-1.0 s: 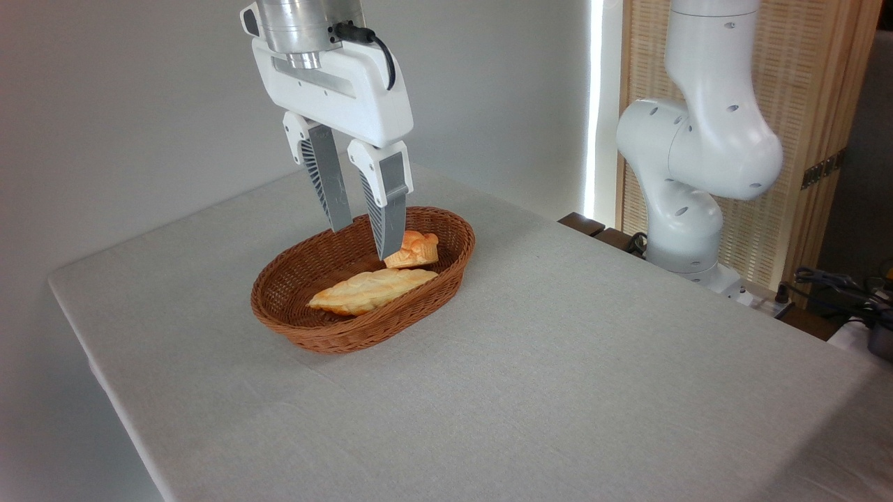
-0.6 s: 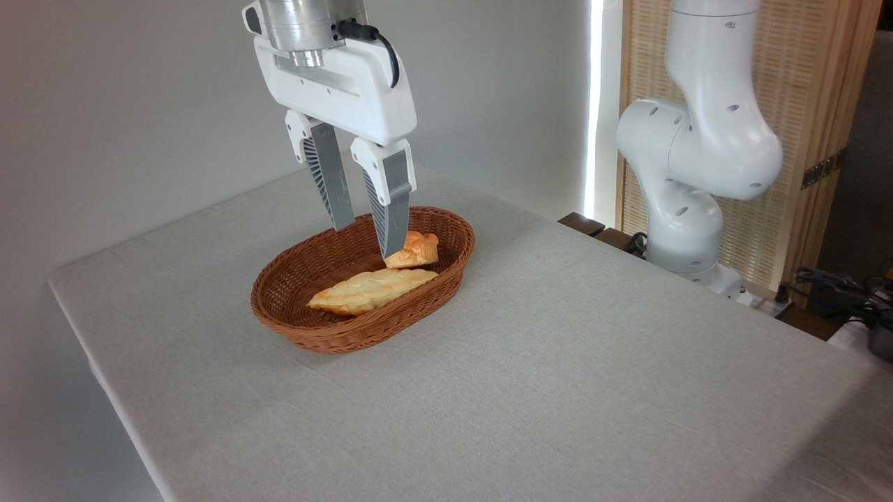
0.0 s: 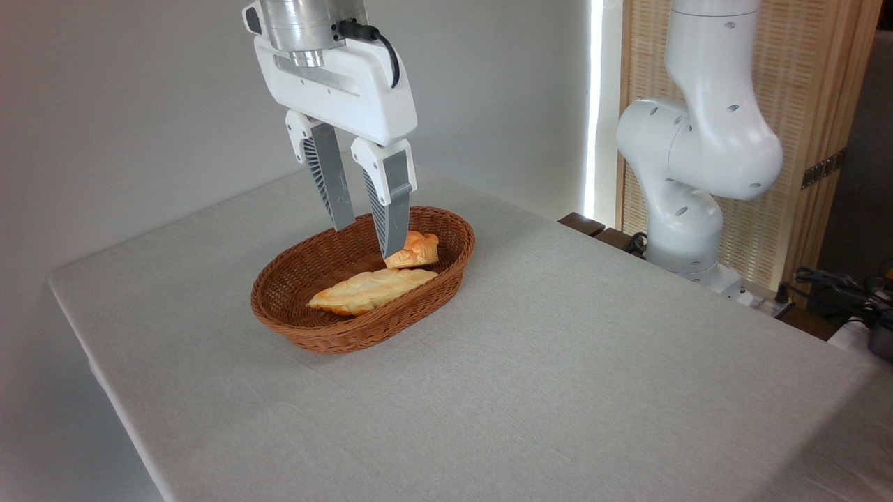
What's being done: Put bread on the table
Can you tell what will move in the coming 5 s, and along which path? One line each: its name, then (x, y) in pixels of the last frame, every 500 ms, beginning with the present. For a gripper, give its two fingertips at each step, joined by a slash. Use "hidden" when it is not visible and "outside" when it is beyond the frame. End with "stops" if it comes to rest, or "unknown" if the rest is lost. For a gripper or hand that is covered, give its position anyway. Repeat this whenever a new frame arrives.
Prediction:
robot gripper: (346, 227)/(391, 257) (345, 226)/(388, 255) (347, 223)/(385, 252) (346, 237)/(381, 265) (345, 251)/(377, 278) (346, 266)/(374, 292) (350, 282)/(372, 305) (350, 283)/(368, 305) (350, 284)/(367, 304) (345, 286)/(358, 299) (341, 278)/(353, 290)

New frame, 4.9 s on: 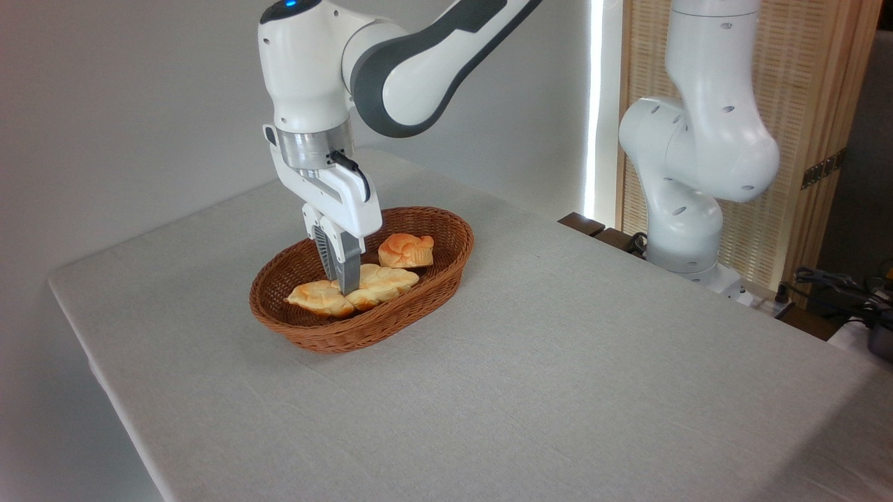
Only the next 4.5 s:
long braided bread: (353, 290) (378, 269) (405, 286) (431, 303) (383, 376) (374, 378) stops
round orange bun: (406, 251) (405, 269) stops
robot gripper: (336, 282)/(349, 294) (359, 262)/(371, 273) (382, 266)/(407, 281) (406, 271)/(442, 289) (387, 259)/(441, 284) (370, 241)/(421, 269) (354, 234)/(400, 264) (340, 231)/(384, 262) stops

